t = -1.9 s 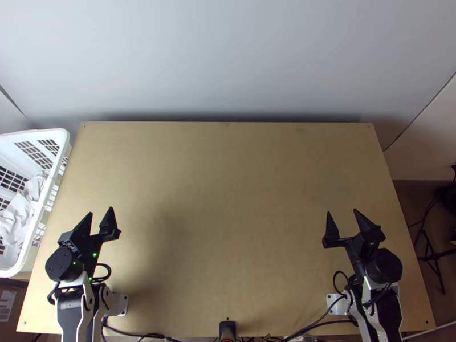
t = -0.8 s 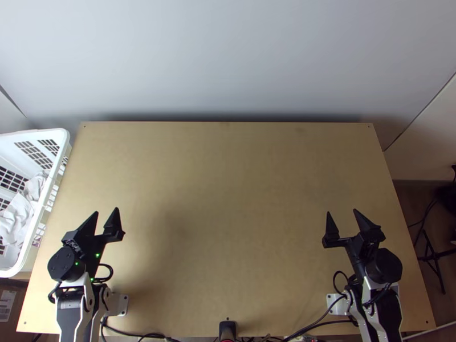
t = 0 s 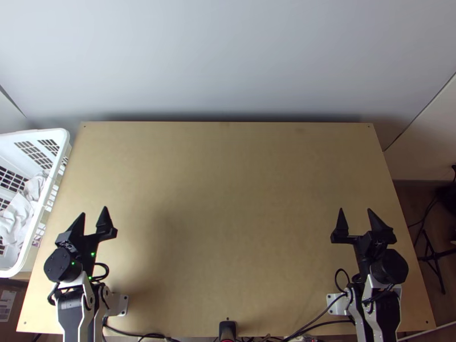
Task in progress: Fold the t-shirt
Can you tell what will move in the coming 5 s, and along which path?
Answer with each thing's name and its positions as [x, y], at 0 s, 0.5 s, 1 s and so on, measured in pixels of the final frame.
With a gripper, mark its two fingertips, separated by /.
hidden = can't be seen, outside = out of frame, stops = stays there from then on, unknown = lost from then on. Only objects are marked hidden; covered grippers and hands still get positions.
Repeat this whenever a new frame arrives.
robot's left gripper: [87, 213]/[110, 208] [85, 209]/[109, 204] [77, 190]/[102, 183] [68, 151]/[95, 145] [76, 128]/[104, 124] [63, 130]/[91, 126] [20, 152]/[47, 142] outside/[17, 157] outside/[13, 168] outside/[20, 180] [5, 196]/[24, 187]
robot's right gripper: [338, 208]/[368, 208] [341, 199]/[372, 198] [345, 170]/[378, 168] [334, 128]/[369, 125] [319, 107]/[352, 105] [313, 117]/[344, 113] [311, 137]/[340, 132] [310, 145]/[338, 141] [305, 153]/[334, 148] [303, 162]/[331, 156] [309, 167]/[337, 161]

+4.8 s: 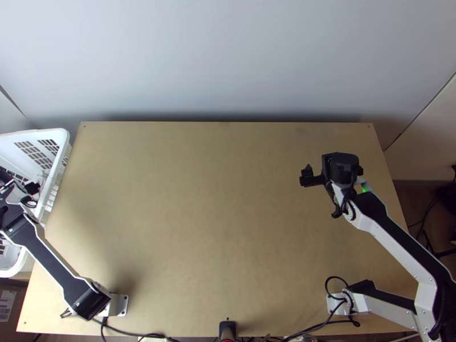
white t-shirt: [19, 213] [19, 213] [19, 213] [19, 213] [19, 213] [19, 212] [19, 208] [25, 195] [63, 173] [128, 171] [178, 174]
robot's left gripper: [5, 197]/[25, 187] [5, 198]/[24, 189] [13, 199]/[13, 199] [4, 199]/[12, 195] [5, 195]/[18, 189] [15, 199]/[17, 198] outside outside [110, 125]/[110, 125] [205, 157]/[205, 157] [264, 170]/[264, 170]
robot's right gripper: [306, 165]/[334, 159] [311, 168]/[339, 163] [312, 169]/[341, 163] [313, 170]/[341, 164] [315, 172]/[343, 165] [318, 174]/[347, 167] [319, 175]/[347, 168] [314, 165]/[343, 160] [310, 182]/[337, 180] [316, 195]/[342, 196] [321, 200]/[347, 203]

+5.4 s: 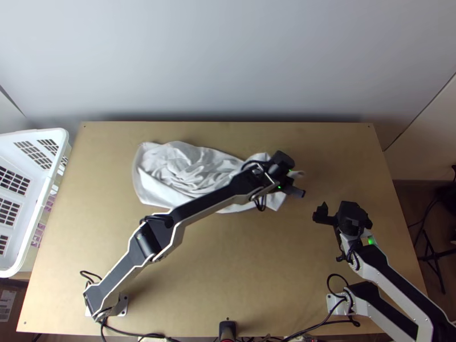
white t-shirt: [204, 178] [210, 180] [215, 182] [217, 183] [217, 183] [217, 183] [220, 181] [223, 179] [233, 172] [239, 167] [239, 168]
robot's left gripper: [293, 182]/[293, 182] [279, 170]/[300, 178] [232, 163]/[254, 170] [210, 162]/[233, 169] [192, 169]/[215, 175] [184, 174]/[207, 179] [176, 180]/[199, 185] [159, 196]/[182, 202] [153, 207]/[176, 211] [175, 209]/[197, 218] [180, 197]/[201, 210]
robot's right gripper: [322, 202]/[348, 205] [322, 202]/[347, 205] [308, 200]/[332, 201] [294, 196]/[315, 197] [289, 196]/[299, 195] [296, 191]/[297, 191] [304, 179]/[304, 179] [313, 159]/[314, 159] [331, 122]/[331, 122] [335, 114]/[335, 114] [333, 116]/[333, 116]

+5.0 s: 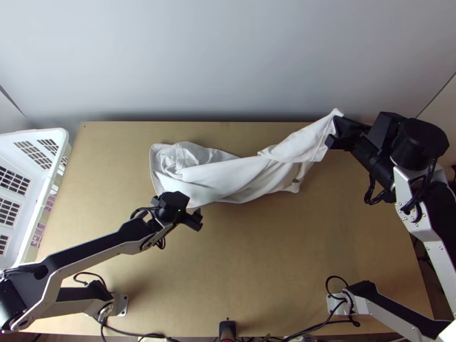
white t-shirt: [239, 168] [239, 169] [239, 169] [243, 168] [241, 161] [230, 155] [232, 161] [234, 167] stops
robot's left gripper: [180, 197]/[201, 210] [200, 201]/[217, 218] [203, 184]/[215, 195] [198, 179]/[198, 179] [184, 147]/[184, 147] [140, 115]/[140, 115] [149, 153]/[161, 148] [151, 154]/[163, 148] [164, 139]/[175, 132] [183, 144]/[195, 136] [189, 148]/[191, 147]
robot's right gripper: [333, 116]/[333, 116] [335, 118]/[336, 118] [337, 119]/[338, 119] [336, 121]/[337, 121] [332, 121]/[333, 121] [326, 117]/[326, 117] [319, 121]/[320, 121] [317, 125]/[317, 125] [317, 130]/[318, 130] stops

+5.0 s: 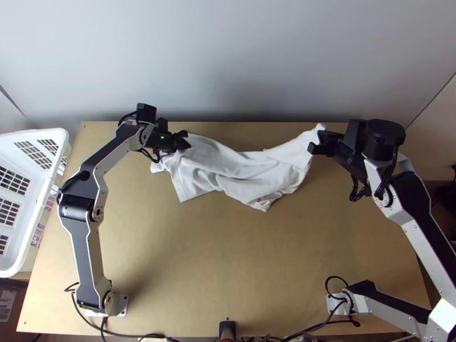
white t-shirt: [234, 169] [234, 166] [240, 153] [262, 155] [275, 158] [278, 162] [280, 165] [283, 168] stops
robot's left gripper: [189, 148]/[191, 147] [178, 133]/[178, 133] [148, 108]/[148, 108] [149, 156]/[149, 156] [160, 219]/[165, 222] [171, 227]/[181, 233] [213, 231]/[226, 239] [249, 241]/[265, 251] [268, 228]/[288, 241] [267, 216]/[288, 229] [275, 227]/[277, 229]
robot's right gripper: [317, 131]/[317, 131] [317, 129]/[318, 129] [339, 109]/[340, 109] [382, 64]/[382, 64] [389, 63]/[389, 63] [393, 65]/[393, 66] [396, 73]/[396, 73] [406, 81]/[406, 81] [407, 85]/[408, 86] [406, 87]/[406, 87] [403, 89]/[404, 89]

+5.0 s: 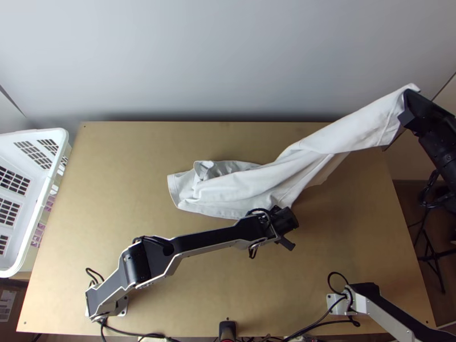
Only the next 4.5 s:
white t-shirt: [285, 171] [285, 171] [285, 171] [285, 171] [285, 171] [286, 167] [282, 153] [268, 128] [252, 126] [236, 130]
robot's left gripper: [275, 227]/[277, 229] [272, 221]/[272, 221] [273, 221]/[284, 228] [275, 224]/[277, 225] [271, 221]/[271, 221] [271, 193]/[271, 193] [245, 146]/[245, 146] [156, 82]/[156, 82] [52, 44]/[52, 44] outside
robot's right gripper: [403, 89]/[404, 89] [402, 89]/[403, 90] [403, 90]/[404, 90] [402, 90]/[402, 91] [401, 91]/[401, 91] [401, 89]/[401, 90] [402, 87]/[403, 87] [423, 55]/[424, 56] outside outside

